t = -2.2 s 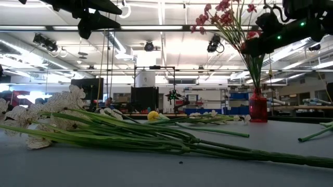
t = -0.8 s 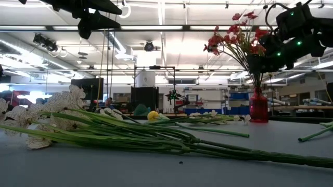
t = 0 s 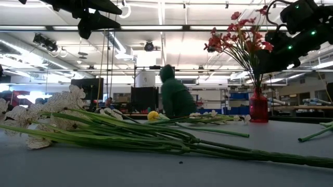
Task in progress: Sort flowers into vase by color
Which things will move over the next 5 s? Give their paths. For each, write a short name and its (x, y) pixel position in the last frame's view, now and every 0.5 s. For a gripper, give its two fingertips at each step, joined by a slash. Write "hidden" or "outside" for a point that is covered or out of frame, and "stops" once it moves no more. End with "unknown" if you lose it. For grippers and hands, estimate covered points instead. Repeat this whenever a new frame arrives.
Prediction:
small white flower bunch: (204, 119) (204, 119) (204, 119) (204, 119) (204, 119) (204, 119) (204, 119) (204, 119) (201, 119) (193, 119) (190, 119)
robot's left gripper: (120, 26)/(121, 14) (120, 26)/(121, 14) (120, 28)/(122, 19) (120, 28)/(123, 16) (122, 27)/(125, 13) (112, 53)/(116, 39) (99, 64)/(104, 53) (87, 74)/(92, 64) stops
robot's right gripper: (253, 73)/(259, 73) (255, 66)/(260, 69) (248, 60)/(253, 69) (234, 74)/(243, 84) (232, 78)/(243, 87) (216, 88)/(230, 96) (198, 106)/(210, 115) (184, 111)/(193, 119) (190, 118)/(199, 125) (187, 120)/(196, 126) (183, 116)/(191, 123)

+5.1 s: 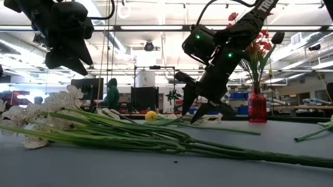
small white flower bunch: (189, 119) (185, 118) (182, 118) (178, 117) (176, 66) (188, 4) (221, 6) (239, 6) (233, 4) (227, 6) (223, 9)
yellow tulip: (194, 125) (194, 125) (197, 124) (200, 124) stops
robot's left gripper: (86, 74)/(90, 64) (86, 74)/(91, 64) (86, 74)/(91, 64) (86, 74)/(91, 64) (109, 52)/(112, 37) (146, 6)/outside outside outside outside outside outside
robot's right gripper: (183, 116)/(191, 123) (178, 120)/(185, 127) (180, 124)/(183, 127) (178, 114)/(178, 114) (177, 63)/(178, 63) (198, 2)/(198, 3) outside outside outside outside outside

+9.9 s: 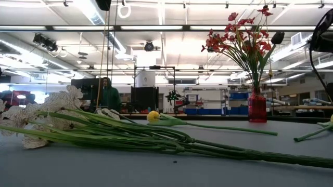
yellow tulip: (323, 129) (323, 129) (323, 129) (323, 129) (323, 129) (321, 129) (319, 129) (306, 123) (270, 94) (229, 60) (190, 27)
robot's left gripper: outside outside outside outside outside (132, 0)/outside (131, 2)/outside (131, 2)/outside (131, 0)/outside outside outside
robot's right gripper: outside outside outside/(235, 4) (209, 56)/(215, 63) (299, 93)/(317, 91) (329, 123)/outside (331, 135)/outside (312, 128)/(313, 128) (254, 97)/(255, 97) (220, 65)/(221, 65) (183, 20)/(184, 21)

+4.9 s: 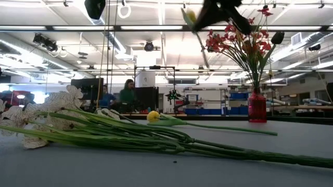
yellow tulip: (196, 32) (168, 4) (157, 2) hidden hidden hidden hidden hidden hidden hidden hidden
robot's right gripper: (193, 33)/(193, 33) outside outside outside outside outside outside outside outside outside outside

